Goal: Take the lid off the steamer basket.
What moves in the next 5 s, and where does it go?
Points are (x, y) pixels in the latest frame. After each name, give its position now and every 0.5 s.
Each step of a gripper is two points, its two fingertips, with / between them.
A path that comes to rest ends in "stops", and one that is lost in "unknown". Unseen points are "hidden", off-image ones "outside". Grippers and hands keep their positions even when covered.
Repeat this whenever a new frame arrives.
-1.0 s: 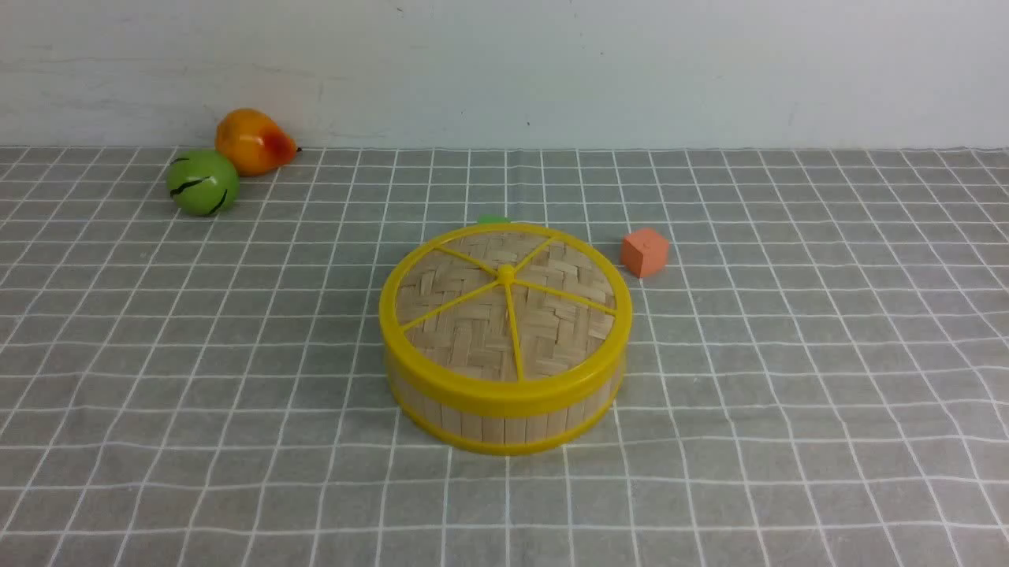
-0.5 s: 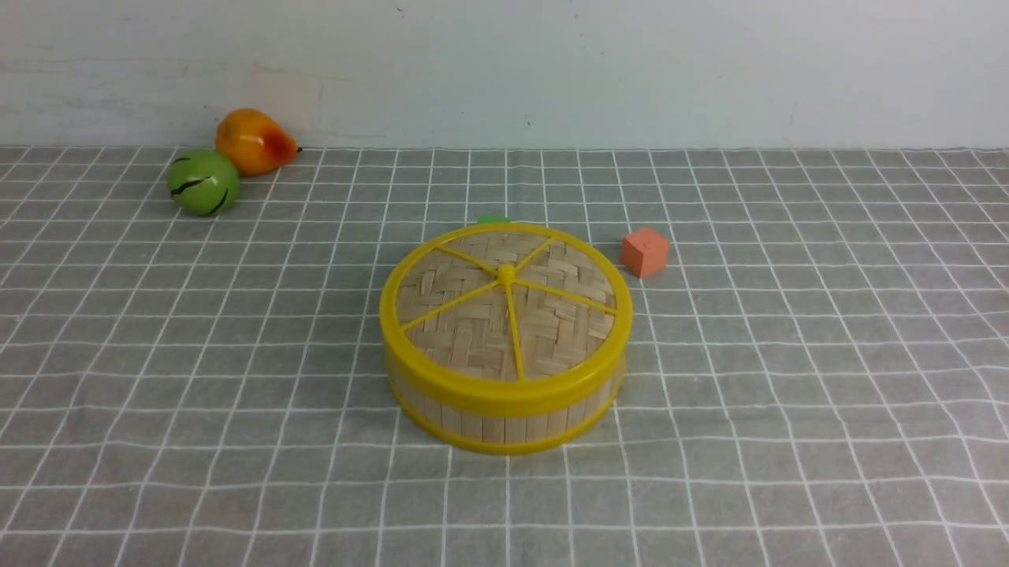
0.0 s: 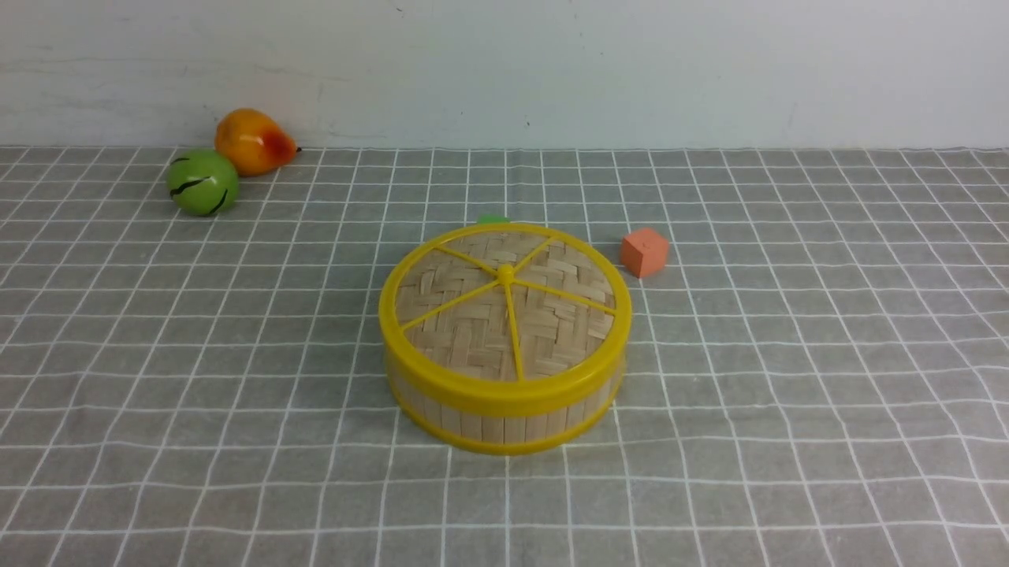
yellow-rimmed woven steamer lid: (506, 315) (506, 315) (506, 315) (506, 315) (506, 315) (506, 315) (506, 315) (506, 315) (506, 315) (514, 248) (319, 77)
robot's left gripper: outside outside outside outside (123, 23)/(123, 23) (509, 123)/(509, 123) (523, 221)/(552, 232) (485, 242)/(527, 263) (494, 276)/(519, 287) (508, 242)/(522, 246) outside

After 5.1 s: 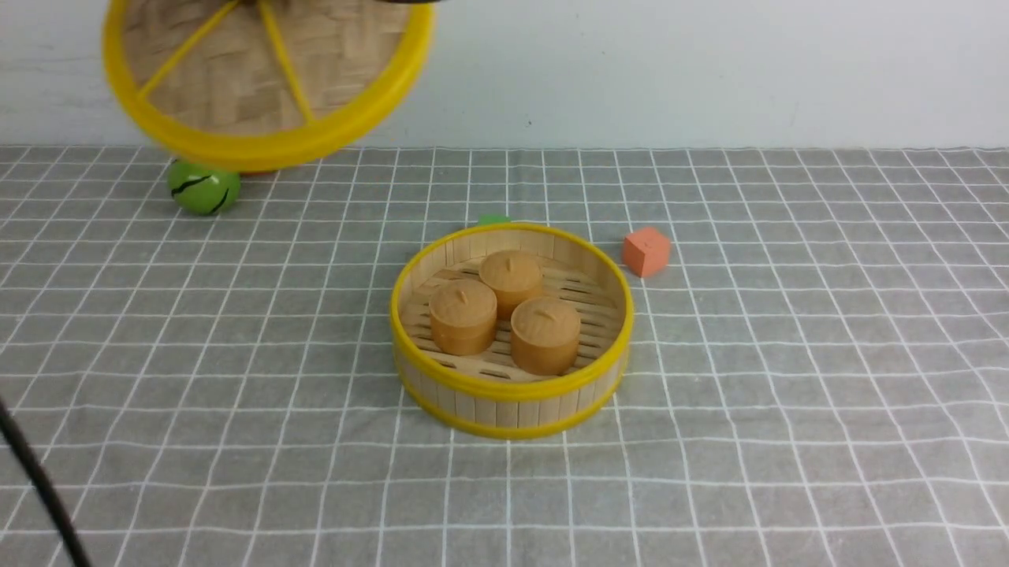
yellow-rimmed woven steamer lid: (270, 38) (222, 318) (264, 338) stops
robot's left gripper: outside (206, 281)/(221, 281) (255, 310)/(272, 310) (212, 123)/(254, 116) (12, 49)/(12, 49) outside outside outside outside stops

